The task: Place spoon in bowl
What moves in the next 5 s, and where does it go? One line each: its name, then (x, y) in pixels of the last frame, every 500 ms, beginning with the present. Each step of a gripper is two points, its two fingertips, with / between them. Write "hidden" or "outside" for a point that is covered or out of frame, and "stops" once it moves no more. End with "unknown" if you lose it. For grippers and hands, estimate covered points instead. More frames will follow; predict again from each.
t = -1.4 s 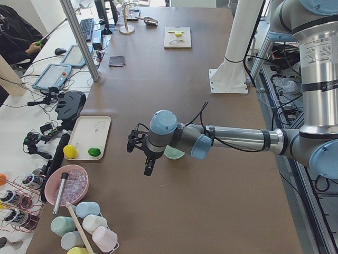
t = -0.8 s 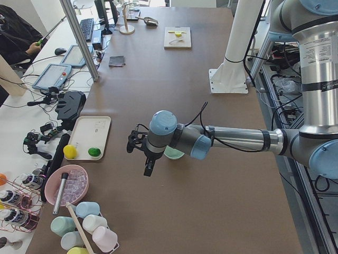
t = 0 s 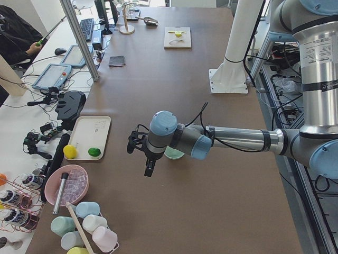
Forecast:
robot's left gripper: (147, 173)/(152, 155) (147, 172)/(152, 155) (147, 173)/(152, 155) (146, 171)/(151, 153) (144, 164)/(151, 147) (148, 158)/(153, 142) (153, 160)/(159, 145) (159, 159)/(166, 145) (165, 163)/(171, 149) (169, 165)/(174, 154) (174, 145)/(174, 144)
robot's right gripper: (165, 5)/(166, 1) (165, 5)/(166, 1) (165, 5)/(166, 1) (164, 5)/(165, 1) (161, 6)/(161, 2) (160, 9)/(159, 5) (160, 10)/(159, 6) (161, 14)/(160, 11) (161, 17)/(159, 14) (162, 19)/(159, 17) (162, 20)/(159, 17)

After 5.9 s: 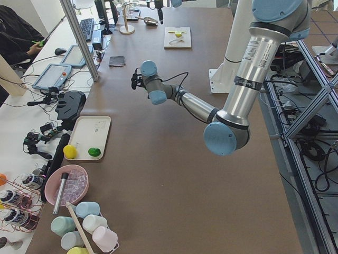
robot's left gripper: (152, 95)/(152, 94) (160, 84)/(160, 84) (162, 85)/(162, 84) (159, 82)/(160, 75) (150, 79)/(152, 68) (146, 79)/(150, 69) (146, 83)/(149, 72) (146, 85)/(150, 75) (147, 93)/(151, 82) (137, 121)/(145, 112) (127, 159)/(140, 149)
robot's right gripper: (160, 23)/(159, 19) (160, 23)/(158, 20) (159, 24)/(157, 20) (159, 25)/(158, 21) (163, 34)/(160, 30) (168, 36)/(165, 32) (172, 40)/(169, 35) (173, 41)/(170, 38) (172, 40)/(171, 39) (172, 40)/(171, 39) (167, 38)/(166, 37)

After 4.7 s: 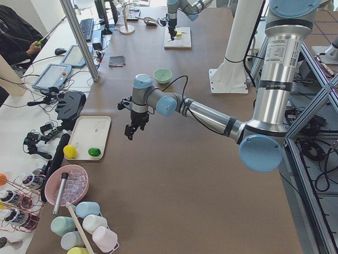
white spoon: (175, 40) (168, 44) (161, 49) (160, 55) (159, 60) (158, 65) (158, 70) (158, 74) stops
robot's left gripper: (130, 140)/(141, 131) (126, 171)/(140, 161) (128, 180)/(141, 168) (139, 171)/(146, 155) (145, 172)/(150, 155) (145, 173)/(150, 156) (145, 173)/(150, 156) (145, 173)/(151, 156) (145, 172)/(150, 155) (144, 172)/(150, 155) (143, 175)/(149, 158)
robot's right gripper: (171, 39)/(170, 38) (161, 38)/(161, 37) (154, 46)/(154, 45) (154, 53)/(154, 52) (153, 58)/(153, 57) (152, 63)/(152, 62) (152, 68)/(151, 67) (152, 71)/(152, 67) (148, 49)/(148, 44) (148, 19)/(147, 15) (148, 5)/(147, 1)

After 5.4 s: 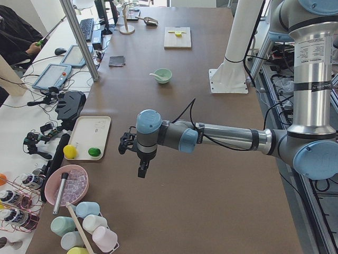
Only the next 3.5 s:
robot's right gripper: (151, 3)/outside (150, 3)/outside (152, 4)/(151, 0) (150, 4)/(151, 0) (151, 4)/(151, 1) (155, 6)/(156, 2) (161, 5)/(161, 2) (161, 5)/(161, 1)

